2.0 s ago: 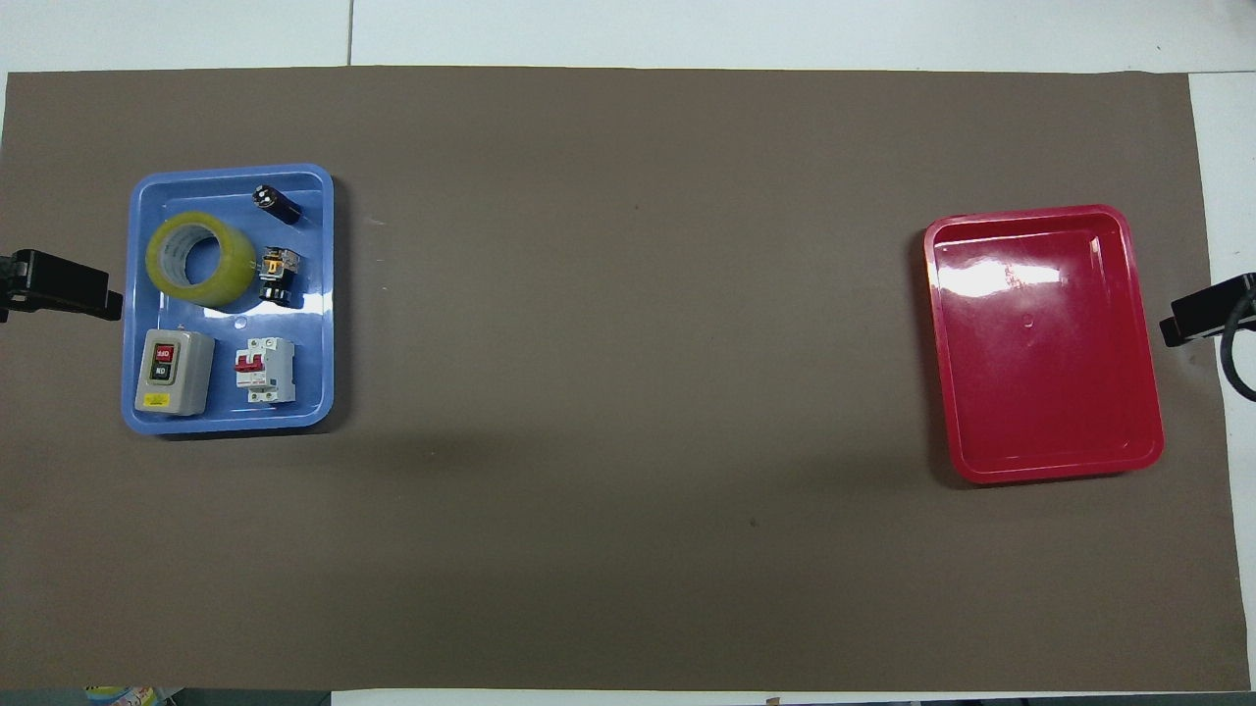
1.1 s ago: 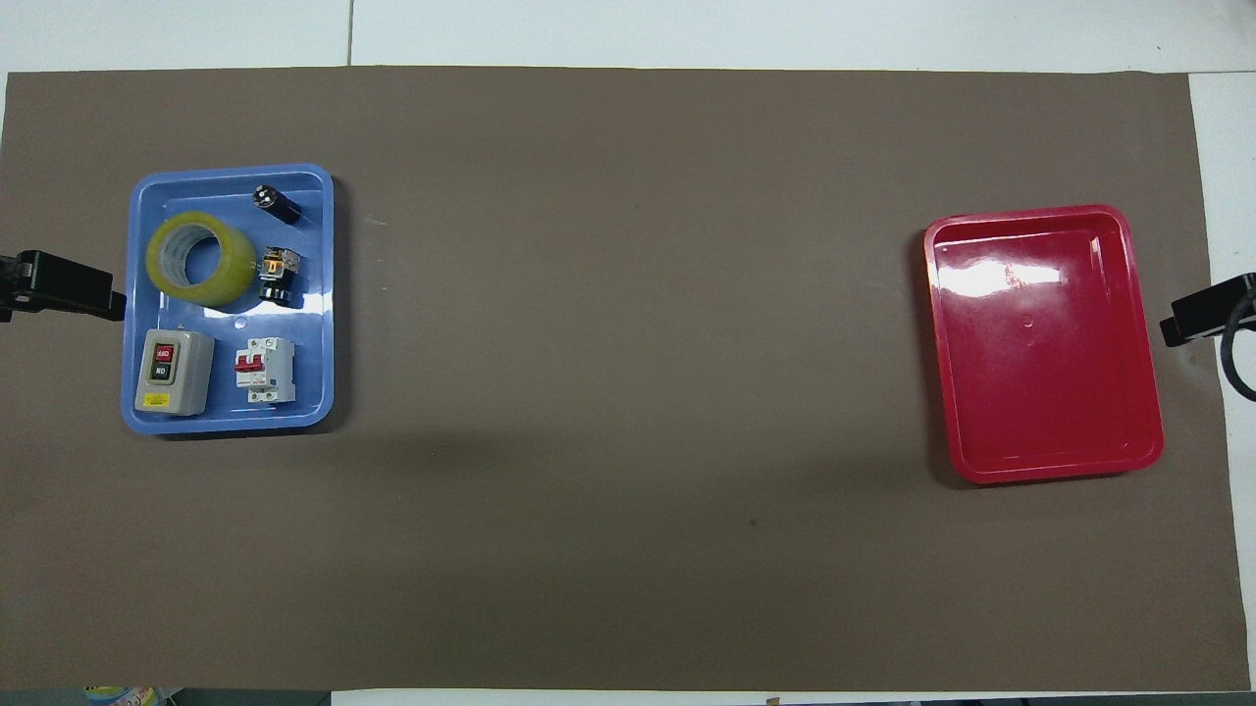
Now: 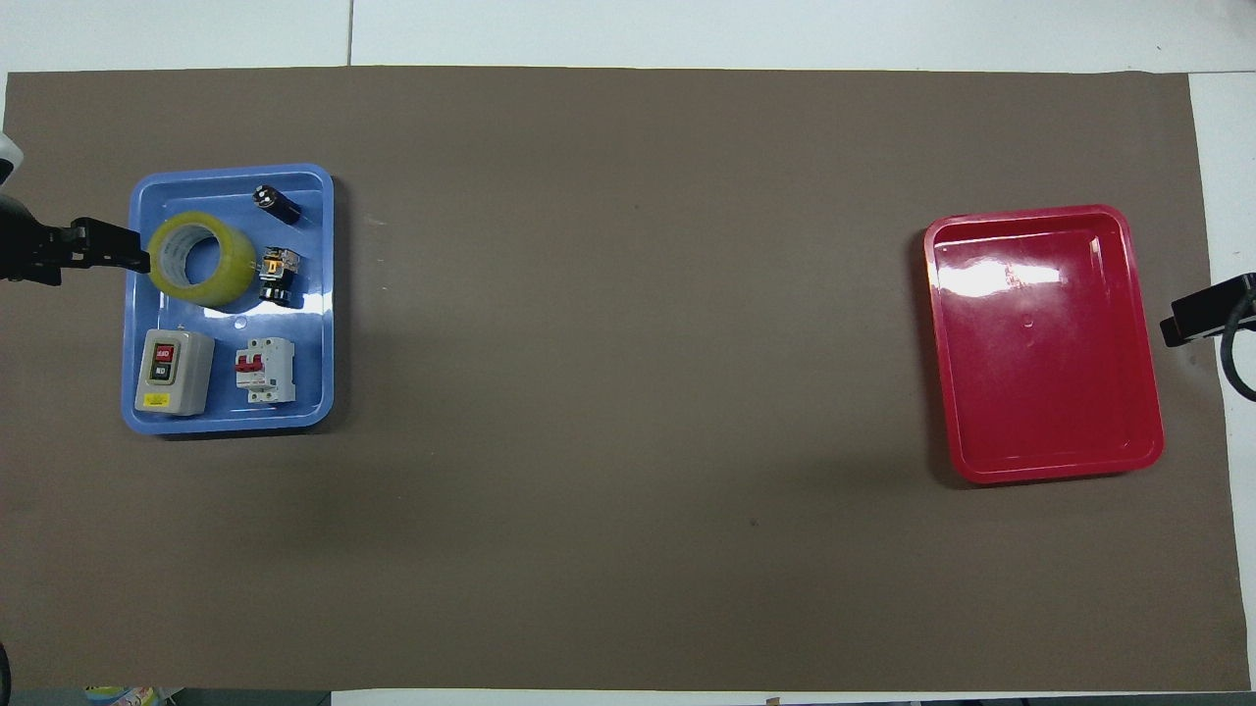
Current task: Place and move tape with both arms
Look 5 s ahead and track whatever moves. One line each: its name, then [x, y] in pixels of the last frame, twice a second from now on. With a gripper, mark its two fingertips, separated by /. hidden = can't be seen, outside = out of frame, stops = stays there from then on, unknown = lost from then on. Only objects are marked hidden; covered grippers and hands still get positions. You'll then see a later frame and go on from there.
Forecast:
yellow tape roll: [200, 259] [200, 259] [200, 259] [197, 260] [180, 263] [224, 271] [449, 308] [599, 337] [668, 346] stops
robot's left gripper: [129, 263]/[43, 276] [149, 253]/[75, 268] [179, 262]/[113, 276] [185, 279]/[154, 286] [144, 271]/[127, 275] [163, 274]/[143, 277] [420, 307]/[402, 308] [576, 337]/[560, 338] [633, 343]/[617, 344] [638, 327]/[581, 331] [458, 284]/[375, 294]
robot's right gripper: outside/[1172, 331] outside/[1172, 331] outside/[1171, 331] outside/[1171, 331] outside/[1169, 331] outside/[1169, 331] outside/[1169, 331] outside/[1170, 331] outside/[1169, 331] outside/[1169, 331] [1254, 310]/[1145, 327]

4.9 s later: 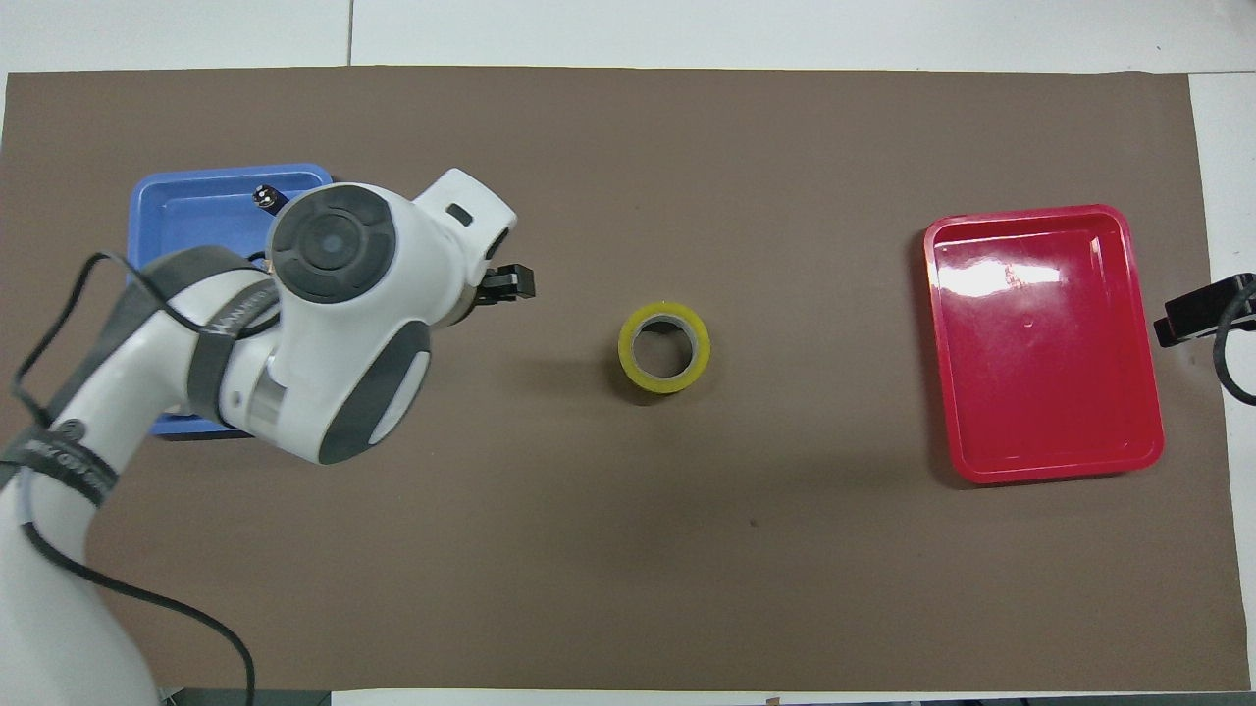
yellow tape roll: [663, 347] [663, 347] [663, 347] [663, 347] [663, 347] [666, 345] [737, 328] [962, 298] [1042, 329] [1037, 341] [1038, 348]
robot's left gripper: [508, 290]/[428, 301] [315, 273]/[224, 287] [116, 272]/[8, 285] [95, 303]/outside [140, 302]/[32, 307] stops
robot's right gripper: outside/[1165, 331] [965, 287]/[866, 305] [778, 295]/[702, 306] [728, 324]/[658, 331] [730, 338]/[673, 344] [711, 350]/[686, 352] [752, 318]/[735, 320] [1028, 288]/[1011, 291] [1081, 319]/[1065, 323] [1074, 334]/[1058, 338] [1076, 335]/[1061, 339]

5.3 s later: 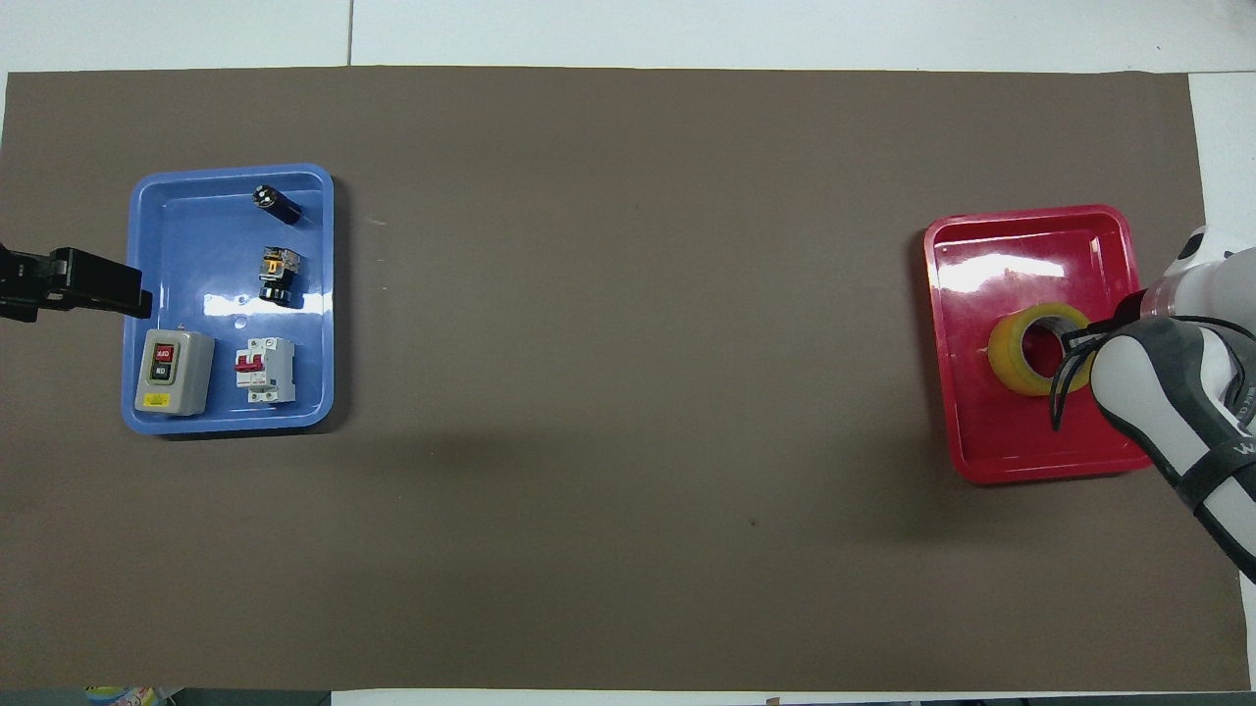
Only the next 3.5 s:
robot's right gripper: [1084, 337]/[1069, 341] [1128, 310]/[1072, 325] [1241, 264]/[1147, 284] outside/[1190, 314] outside/[1184, 352] outside/[1205, 349] outside/[1209, 344] outside/[1212, 332]

